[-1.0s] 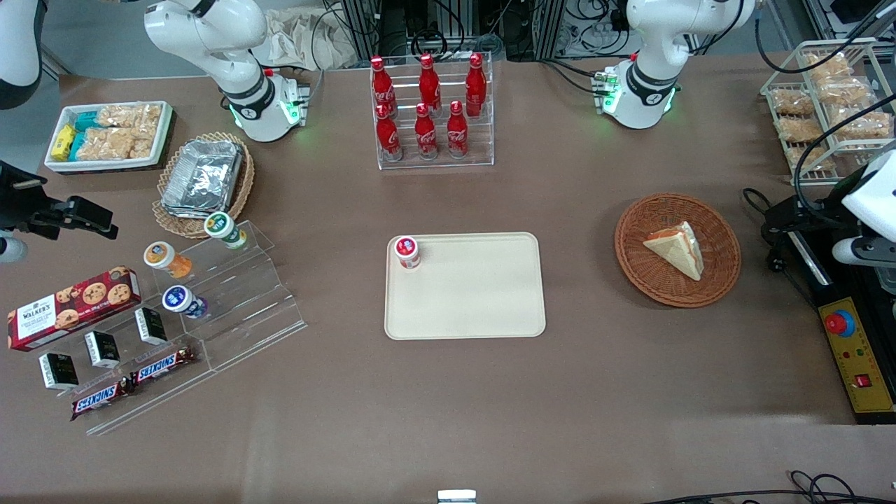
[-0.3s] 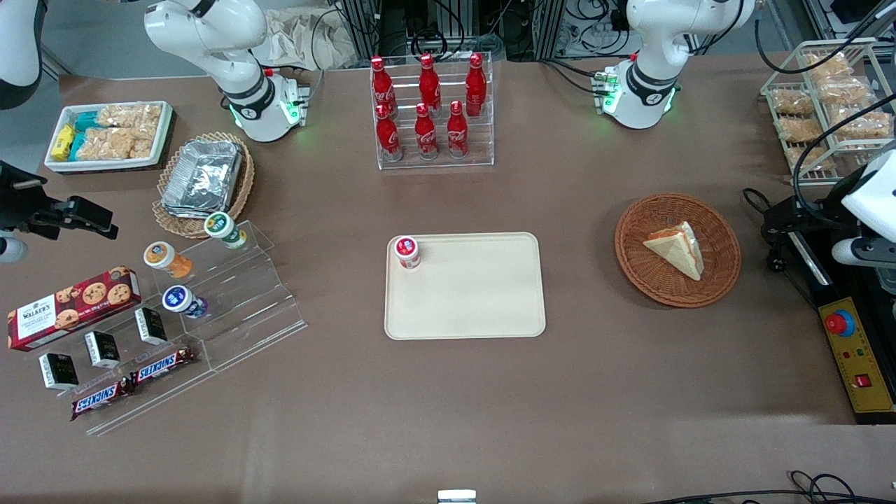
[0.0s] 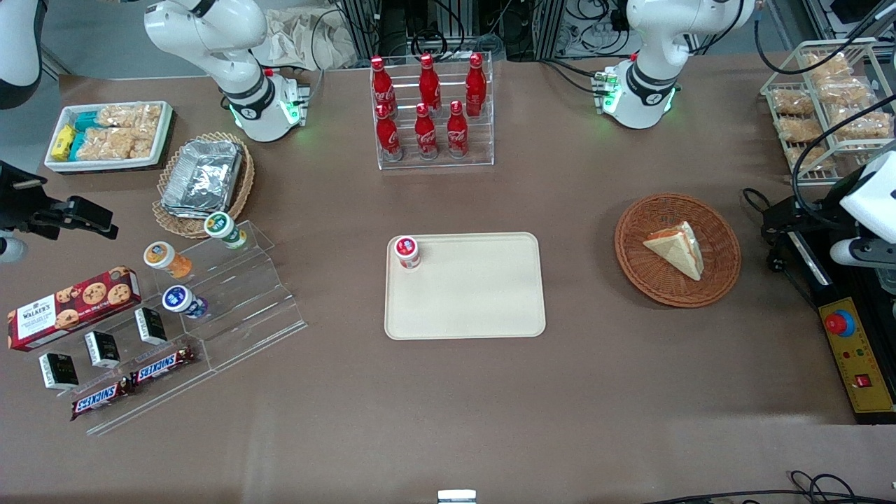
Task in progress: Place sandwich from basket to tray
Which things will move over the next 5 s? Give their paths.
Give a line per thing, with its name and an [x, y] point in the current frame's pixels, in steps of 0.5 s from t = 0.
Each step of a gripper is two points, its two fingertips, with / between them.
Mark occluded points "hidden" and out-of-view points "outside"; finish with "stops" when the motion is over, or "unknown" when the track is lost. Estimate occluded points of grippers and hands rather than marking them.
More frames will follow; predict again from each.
triangular sandwich: [678, 248] [678, 248] [678, 248] [678, 248] [678, 248] [678, 248] [678, 248] [682, 245] [704, 235] [712, 234] [657, 242]
gripper: [765, 235]/[825, 240] [760, 229]/[817, 228] [742, 233]/[791, 221] [709, 237]/[740, 213] [701, 242]/[723, 213] [687, 253]/[703, 223] [672, 255]/[688, 225] [674, 253]/[683, 236] [692, 242]/[698, 230] [722, 238]/[731, 226] [653, 242]/[667, 235]

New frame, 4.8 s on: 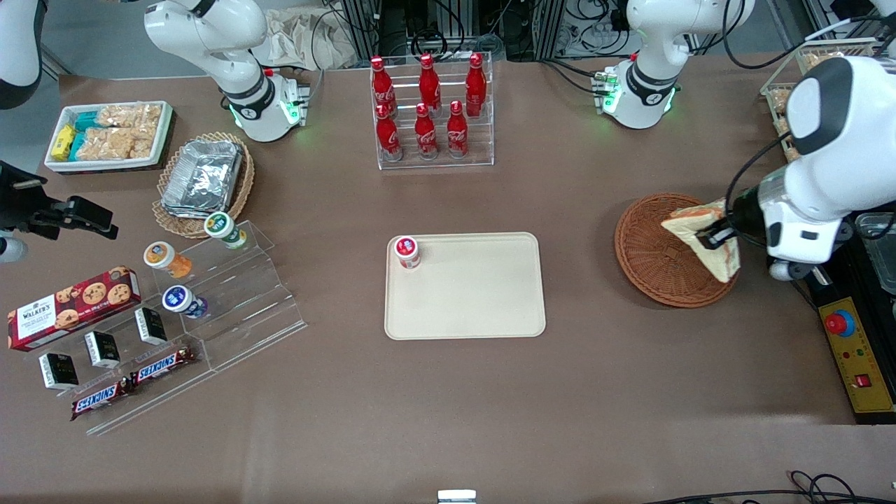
triangular sandwich: [706, 237] [608, 248] hidden hidden hidden hidden [522, 281] stops
gripper: [700, 240]/[711, 231] [602, 243]/[618, 238] [527, 260]/[542, 259] [516, 270]/[530, 270] [516, 275]/[531, 275] [506, 279]/[543, 279] [533, 284]/[576, 280] [607, 288]/[654, 287] [681, 279]/[734, 280] [777, 260]/[832, 259] [784, 256]/[840, 255]

